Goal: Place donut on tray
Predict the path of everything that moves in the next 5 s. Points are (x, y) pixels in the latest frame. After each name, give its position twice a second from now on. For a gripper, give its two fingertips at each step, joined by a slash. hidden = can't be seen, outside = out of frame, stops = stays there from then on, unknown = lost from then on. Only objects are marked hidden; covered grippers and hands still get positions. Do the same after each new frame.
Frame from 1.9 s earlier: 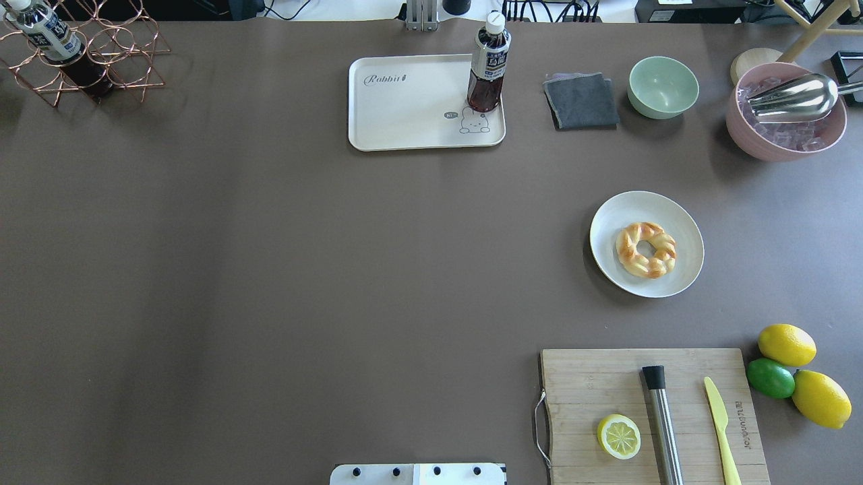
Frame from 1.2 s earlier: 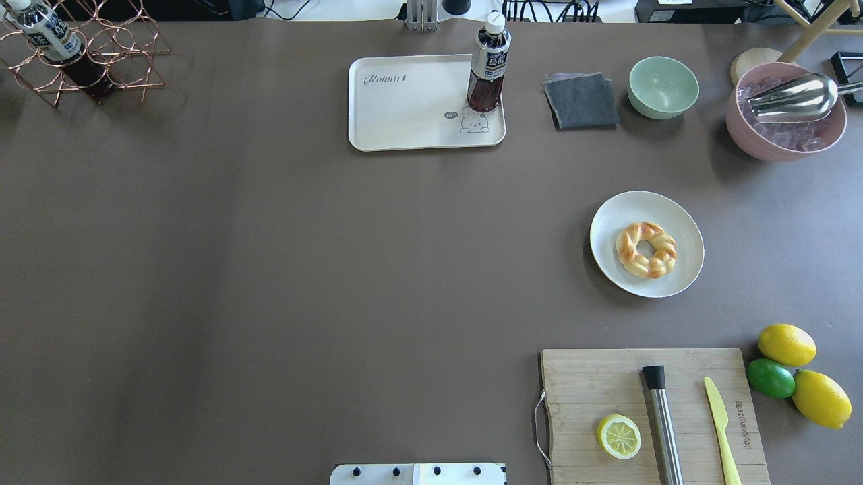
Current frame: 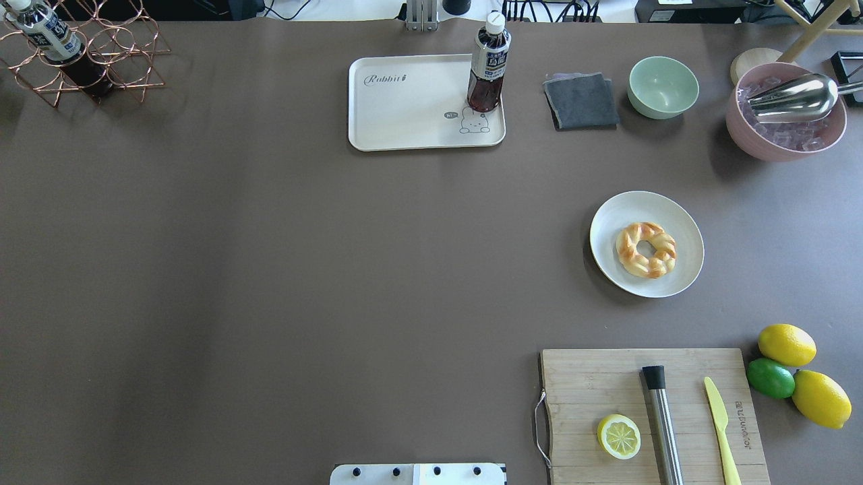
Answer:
robot's right gripper: outside outside outside outside outside outside outside (781, 193)/(824, 190) (704, 205)/(743, 207) (668, 225)/(707, 226) (671, 232)/(698, 233)

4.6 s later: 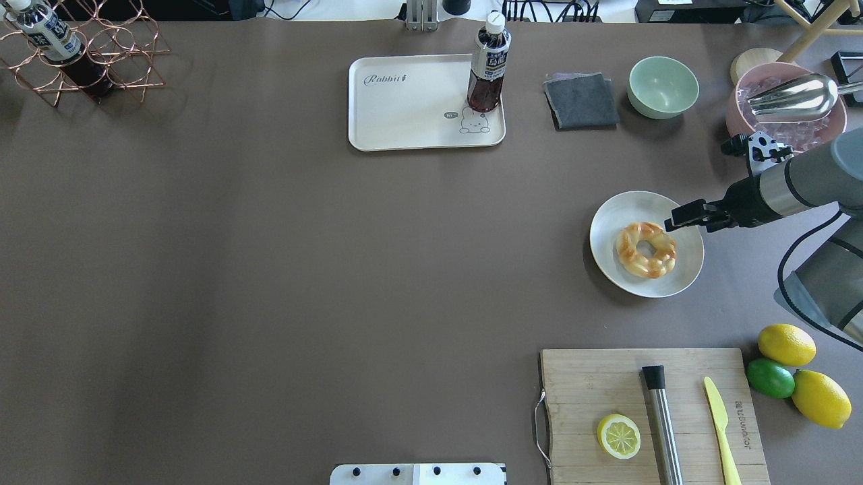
white round plate: (647, 244) (641, 244) (635, 244) (628, 224) (565, 187) (461, 186) (375, 197) (339, 201) (315, 199) (318, 186) (332, 170)
golden twisted donut: (646, 249) (640, 248) (634, 247) (626, 227) (564, 190) (466, 188) (385, 197) (350, 201) (326, 199) (330, 185) (343, 168)
robot's left gripper: outside outside outside outside outside outside outside (37, 154)/(74, 136) (154, 139)/(190, 113) (216, 158)/(255, 130) (246, 181)/(284, 157)
robot's right gripper: (667, 227)/(706, 228) (672, 233)/(699, 233) (683, 235)/(684, 235) (679, 221)/(680, 221) (623, 180)/(624, 180) (523, 185)/(524, 186) (429, 204)/(431, 204) (401, 209)/(403, 209) (388, 205)/(390, 205) (389, 191)/(391, 192) (402, 175)/(404, 175)

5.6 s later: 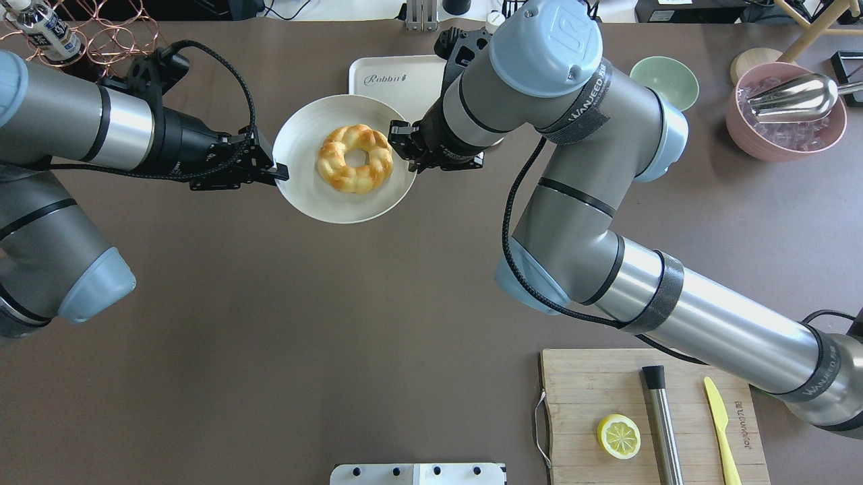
white round plate: (345, 159) (338, 159) (340, 159) (340, 155) (340, 150) (341, 145) (346, 128) (353, 106) (360, 83) (374, 86) (379, 91)
golden twisted donut: (355, 158) (346, 158) (351, 158) (351, 152) (351, 148) (351, 144) (354, 128) (360, 104) (365, 81) (377, 83) (382, 90)
robot's left gripper: (278, 180)/(290, 173) (283, 176)/(293, 170) (283, 172)/(289, 169) (284, 170)/(287, 168) (282, 173)/(285, 171) (285, 171)/(288, 169) (290, 136)/(292, 133) (302, 119)/(304, 116) (316, 112)/(318, 109) (335, 117)/(337, 114) (346, 127)/(347, 124)
robot's right gripper: (412, 166)/(414, 167) (404, 167)/(406, 168) (408, 168)/(410, 169) (404, 163)/(410, 165) (385, 151)/(432, 165) (430, 118)/(487, 140) (482, 110)/(535, 132) (569, 125)/(620, 136) (709, 159)/(762, 154) (827, 194)/outside outside

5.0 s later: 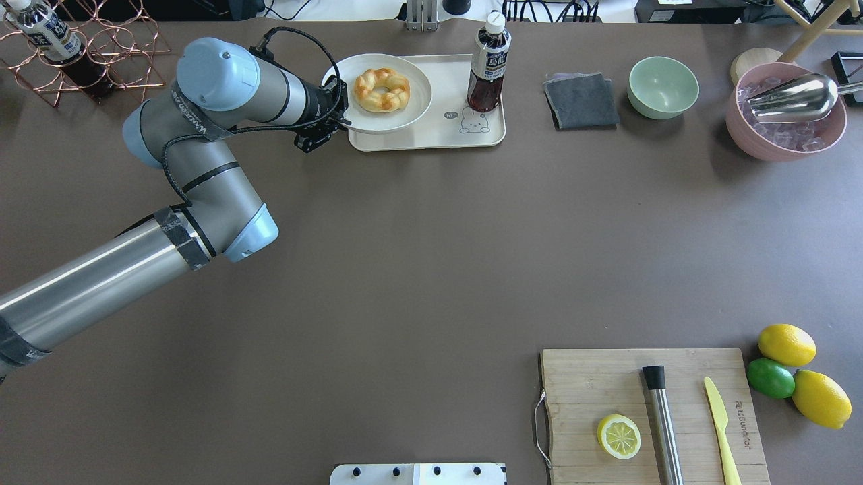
golden twisted donut: (382, 90) (384, 83) (395, 89) stops
robot's left gripper: (345, 126)/(347, 124) (352, 123)/(354, 120) (365, 130)/(367, 127) (373, 127)/(374, 124) (365, 128)/(372, 111) (357, 133)/(379, 93) (267, 134)/(301, 98) (90, 150)/(141, 128) outside outside outside

